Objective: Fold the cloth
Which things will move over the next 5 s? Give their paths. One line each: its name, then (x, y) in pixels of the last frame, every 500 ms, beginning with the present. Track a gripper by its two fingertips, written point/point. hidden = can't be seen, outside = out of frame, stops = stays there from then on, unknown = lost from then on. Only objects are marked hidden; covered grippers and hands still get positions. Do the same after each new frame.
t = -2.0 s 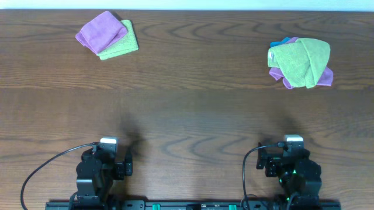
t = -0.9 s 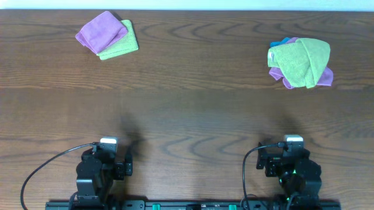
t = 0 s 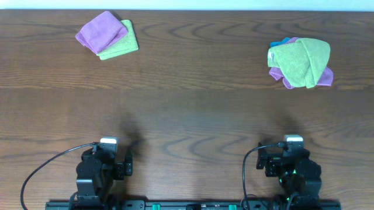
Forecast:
green cloth: (300, 61) (300, 61) (300, 61) (300, 61) (300, 61) (300, 61) (300, 62) (298, 64) (278, 72) (246, 83) (215, 94)
robot's right gripper: (259, 144)/(289, 143) (280, 123)/(313, 129) (299, 64)/(333, 73) (298, 48)/(329, 55) (301, 46)/(327, 52) (300, 54)/(316, 57) (309, 54)/(309, 54) (310, 49)/(310, 49) (275, 53)/(275, 53) (168, 100)/(181, 86) (176, 100)/(199, 86)

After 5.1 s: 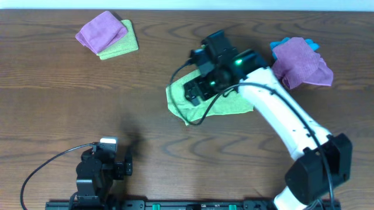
robot's left gripper: (100, 145)/(129, 148) (100, 145)/(129, 148) (108, 142)/(136, 144) (120, 118)/(145, 115) (144, 117)/(160, 102) (173, 121)/(186, 105) (182, 124)/(195, 108) (188, 118)/(191, 114) (194, 114)/(194, 114) (196, 117)/(196, 116) (197, 117)/(197, 117)
robot's right gripper: (188, 97)/(211, 85) (225, 105)/(249, 98) (240, 114)/(261, 115) (240, 113)/(260, 114) (240, 114)/(260, 114) (240, 114)/(261, 114) (240, 114)/(261, 114) (240, 114)/(261, 115) (241, 118)/(262, 120) (240, 107)/(259, 110) (240, 102)/(256, 105)

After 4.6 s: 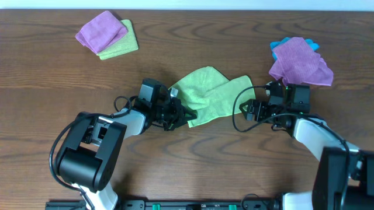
green cloth: (211, 96) (211, 97) (211, 97) (210, 97) (210, 98) (213, 78) (213, 53) (212, 40) (210, 55) (208, 69) (207, 80)
robot's left gripper: (197, 117)/(197, 116) (197, 117)/(197, 117) (197, 117)/(197, 117) (197, 118)/(198, 117) (187, 110)/(187, 109) (180, 64)/(181, 64) (177, 31)/(177, 31) (169, 6)/(169, 6) (169, 42)/(169, 41) (162, 85)/(162, 85) (169, 109)/(169, 109)
robot's right gripper: (240, 106)/(259, 109) (241, 102)/(255, 105) (242, 102)/(254, 105) (244, 107)/(246, 108) (246, 110)/(246, 110) (255, 82)/(255, 82) (256, 36)/(256, 36) (259, 17)/(259, 17) (249, 53)/(249, 53) (247, 69)/(247, 69) (245, 103)/(245, 103)

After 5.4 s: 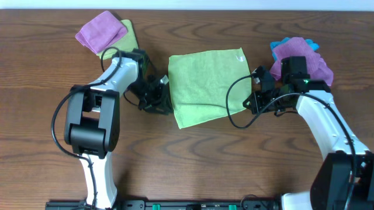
green cloth: (207, 85) (207, 85) (208, 85) (209, 85) (209, 87) (208, 90) (209, 80) (208, 79) (207, 75) stops
robot's left gripper: (169, 114)/(173, 113) (171, 125)/(185, 115) (189, 125)/(201, 116) (195, 127)/(195, 127) (176, 131)/(177, 131) (174, 122)/(174, 121) (177, 87)/(178, 87) (178, 76)/(178, 76) (181, 60)/(182, 60) (171, 68)/(182, 63) (163, 61)/(179, 53)
robot's right gripper: (244, 104)/(244, 104) (243, 103)/(243, 103) (243, 102)/(243, 102) (243, 103)/(243, 103) (243, 111)/(243, 111) (244, 114)/(244, 114) (248, 87)/(248, 87) (245, 77)/(245, 77) (243, 68)/(243, 68) (237, 71)/(249, 70) (234, 68)/(257, 67)

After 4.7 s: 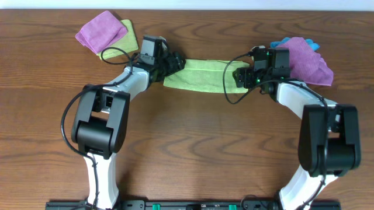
green cloth: (206, 76) (205, 76) (205, 76) (205, 76) (205, 75) (205, 73) (204, 67) (204, 72) (202, 75) stops
robot's left gripper: (169, 67)/(184, 60) (168, 50)/(175, 46) (181, 62)/(182, 62) (179, 71)/(179, 70) (178, 72)/(178, 72) (178, 72)/(178, 72) (177, 72)/(177, 72) (176, 72)/(177, 72) (174, 73)/(174, 73) (158, 51)/(170, 46) (159, 53)/(173, 48)
robot's right gripper: (233, 74)/(253, 71) (236, 68)/(260, 68) (242, 68)/(262, 75) (237, 71)/(255, 80) (228, 70)/(244, 78) (229, 73)/(229, 73) (230, 64)/(230, 64) (230, 78)/(231, 78) (226, 79)/(243, 84) (237, 67)/(253, 72) (239, 62)/(255, 65)

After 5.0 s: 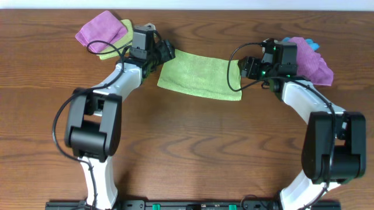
robot's left gripper: (159, 53)/(173, 48) (161, 47)/(176, 41) (162, 50)/(176, 44) (163, 51)/(176, 46) (167, 51)/(176, 48) (173, 52)/(173, 52) (173, 52)/(174, 52) (172, 44)/(172, 44) (172, 46)/(173, 46) (169, 45)/(169, 45) (166, 69)/(167, 69)
robot's right gripper: (239, 62)/(255, 65) (237, 58)/(253, 62) (233, 61)/(247, 64) (232, 63)/(246, 65) (232, 63)/(246, 65) (231, 65)/(245, 68) (232, 66)/(240, 67) (234, 61)/(234, 61) (234, 60)/(234, 60) (233, 60)/(233, 60) (232, 76)/(232, 76)

